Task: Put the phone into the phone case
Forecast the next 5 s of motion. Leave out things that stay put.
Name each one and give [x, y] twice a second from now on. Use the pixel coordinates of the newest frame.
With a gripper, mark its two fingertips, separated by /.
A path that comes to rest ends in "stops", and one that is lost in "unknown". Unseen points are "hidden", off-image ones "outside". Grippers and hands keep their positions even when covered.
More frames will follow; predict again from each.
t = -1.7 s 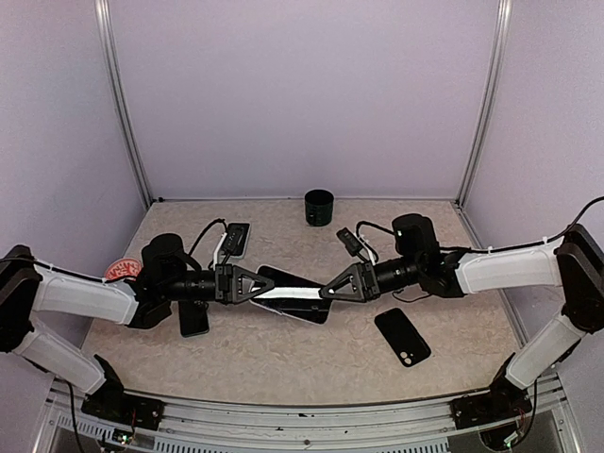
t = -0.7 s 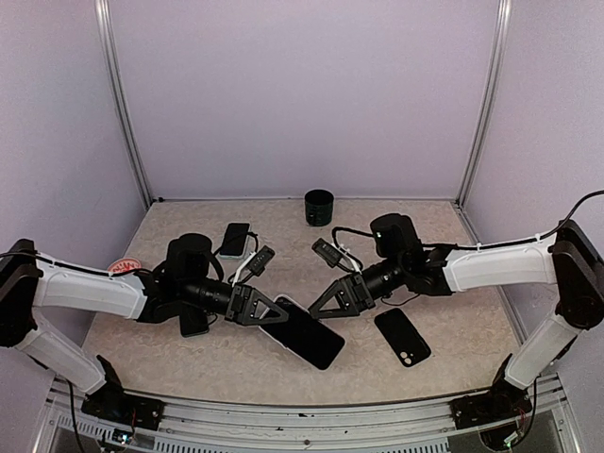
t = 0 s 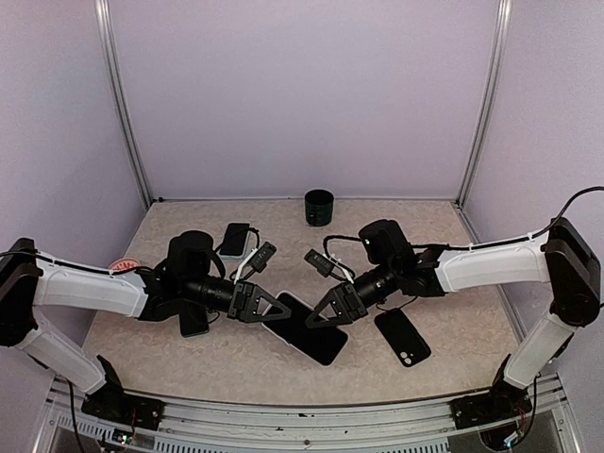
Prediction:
phone in white case: [305, 328] [305, 329] [305, 330] [306, 330] [304, 327] [302, 324] [301, 324] [294, 316] [288, 308] [281, 298] [273, 287]
robot's left gripper: [289, 313]/[290, 313] [289, 313]/[289, 314] [291, 310]/[293, 311] [293, 314]/[295, 314] [294, 313]/[295, 313] [290, 307]/[291, 307] [288, 307]/[289, 307] [279, 298]/[280, 298] [274, 292]/[274, 292] [266, 282]/[267, 282] [255, 277]/[256, 277]
robot's right gripper: [307, 325]/[307, 323] [307, 325]/[307, 325] [307, 326]/[307, 325] [307, 326]/[308, 325] [309, 320]/[310, 319] [318, 327]/[318, 325] [320, 329]/[320, 328] [322, 328]/[321, 326] [319, 317]/[320, 317] [319, 303]/[321, 304] [313, 301]/[315, 303]

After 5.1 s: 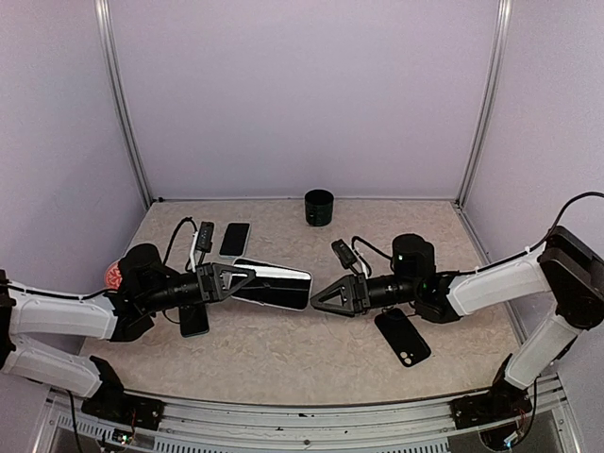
phone in white case: [271, 284] [268, 281] [267, 283] [267, 286] [271, 293] [274, 301] [277, 307] [279, 308] stops
robot's left gripper: [253, 274]/[254, 273] [250, 272]/[251, 271] [249, 274]/[249, 273] [250, 276]/[251, 275] [253, 284]/[253, 283] [259, 288]/[260, 288] [262, 296]/[263, 295] [265, 297]/[266, 296] stops
robot's right gripper: [311, 302]/[314, 306] [300, 301]/[302, 305] [293, 298]/[293, 299] [292, 304]/[301, 304] [328, 297]/[347, 273] [311, 327]/[326, 286] [285, 341]/[300, 296] [284, 335]/[300, 290] [277, 337]/[292, 294] [272, 339]/[289, 295] [265, 333]/[282, 294]

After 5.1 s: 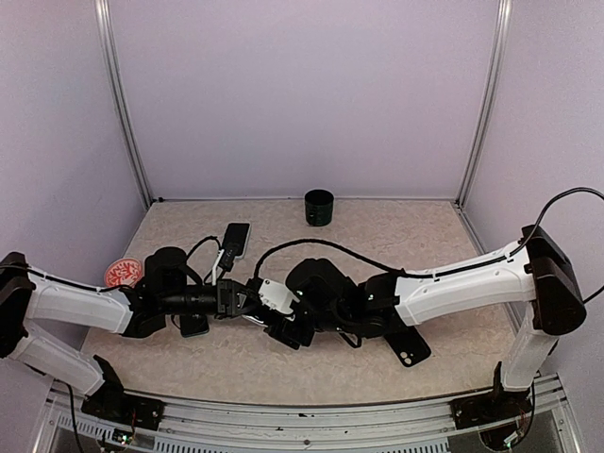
phone in white case: [280, 311] [281, 312] [282, 312] [282, 312] [281, 311] [281, 315] [284, 294] [273, 258] [267, 239] [265, 238] [277, 243]
robot's left gripper: [267, 300]/[268, 299] [267, 300]/[268, 300] [267, 300]/[268, 299] [267, 300]/[268, 299] [267, 300]/[268, 299] [263, 296]/[269, 292] [220, 257]/[228, 248] [201, 265]/[211, 254] [199, 267]/[209, 257] [197, 273]/[207, 263] [198, 276]/[207, 265]
robot's right gripper: [268, 329]/[281, 298] [267, 334]/[286, 292] [283, 341]/[300, 297] [284, 341]/[300, 299] [281, 333]/[292, 301] [283, 337]/[295, 305] [284, 312]/[303, 287] [266, 275]/[291, 260] [258, 254]/[284, 247] [254, 250]/[280, 246] [266, 250]/[291, 251]

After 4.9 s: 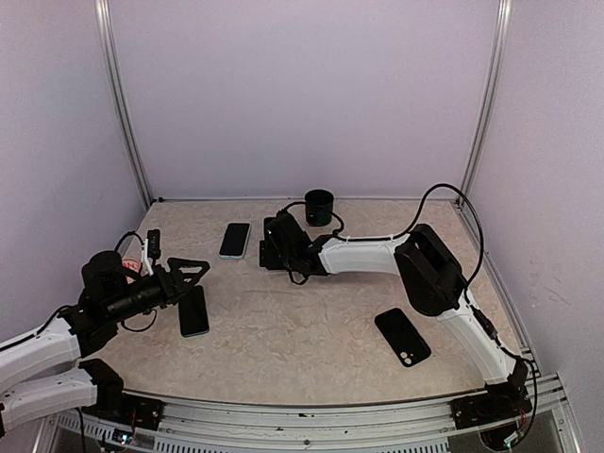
bare black phone: [192, 310] [192, 310] [192, 310] [192, 310] [192, 310] [192, 310] [192, 310] [192, 310] [194, 311] [201, 312] [214, 312]
robot's left gripper: [198, 276]/[207, 265] [196, 275]/[205, 264] [194, 275]/[204, 264] [194, 276]/[204, 264] [196, 277]/[205, 265] [195, 279]/[205, 267] [195, 281]/[204, 268] [185, 303]/[203, 283] [171, 317]/[194, 295] [170, 315]/[198, 295] [204, 318]/[234, 302]
robot's right gripper: [265, 251]/[291, 251] [266, 249]/[293, 251] [270, 249]/[299, 252] [275, 265]/[303, 261] [282, 280]/[305, 272] [275, 270]/[290, 262] [277, 264]/[294, 256] [278, 271]/[306, 257] [260, 282]/[290, 267] [265, 293]/[293, 283] [287, 276]/[318, 266]

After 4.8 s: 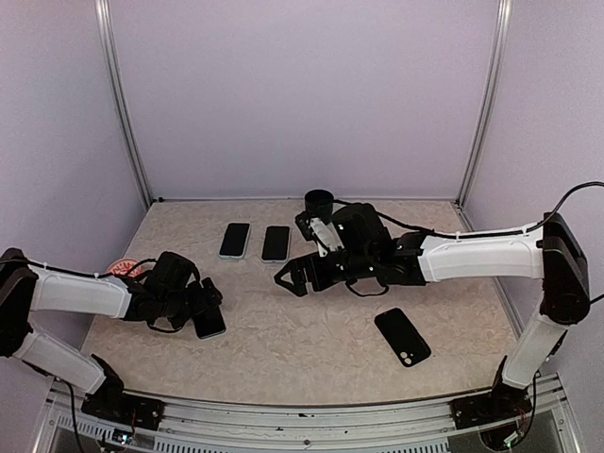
bare black phone: [206, 312] [233, 311] [241, 308] stops
black phone case: [402, 337] [402, 337] [402, 337] [402, 337] [402, 337] [401, 337] [394, 335] [372, 327] [337, 311] [321, 318] [311, 296]
robot's left gripper: [191, 313]/[220, 296] [224, 324]/[254, 308] [238, 323]/[269, 308] [195, 299]/[220, 276] [188, 299]/[212, 278] [190, 292]/[217, 275] [191, 294]/[217, 278] [194, 295]/[218, 277] [191, 296]/[214, 277] [189, 299]/[212, 279] [191, 304]/[214, 284]
robot's right gripper: [277, 278]/[306, 268] [299, 275]/[330, 265] [315, 282]/[347, 267] [323, 293]/[355, 276] [362, 318]/[392, 307] [372, 330]/[386, 325] [377, 327]/[377, 327] [343, 320]/[343, 319] [310, 314]/[310, 314] [300, 326]/[300, 326] [287, 287]/[291, 284]

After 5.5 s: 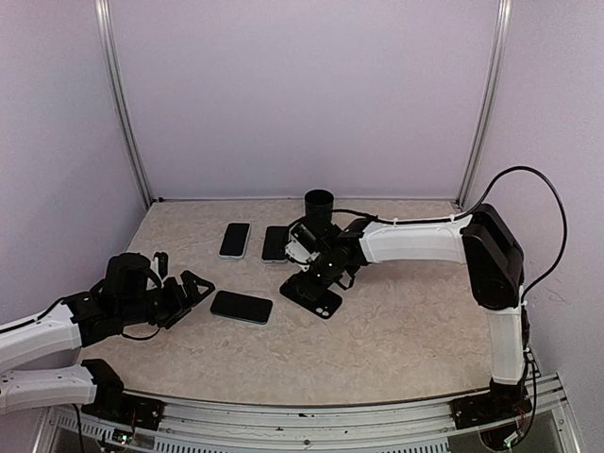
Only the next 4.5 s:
black phone case: [311, 296] [311, 296] [311, 296] [312, 296] [317, 297] [329, 300] [335, 302] [335, 302] [328, 301] [324, 302]
robot's left gripper: [190, 306]/[212, 286] [190, 307]/[213, 287] [190, 311]/[212, 291] [193, 312]/[215, 293] [195, 316]/[217, 296] stops
robot's right gripper: [301, 292]/[312, 282] [315, 281]/[324, 270] [316, 285]/[324, 275] [318, 285]/[321, 281] [323, 283]/[323, 283] [344, 291]/[344, 291] [341, 292]/[355, 297] [341, 305]/[364, 311] [323, 310]/[345, 315] [272, 307]/[295, 305]

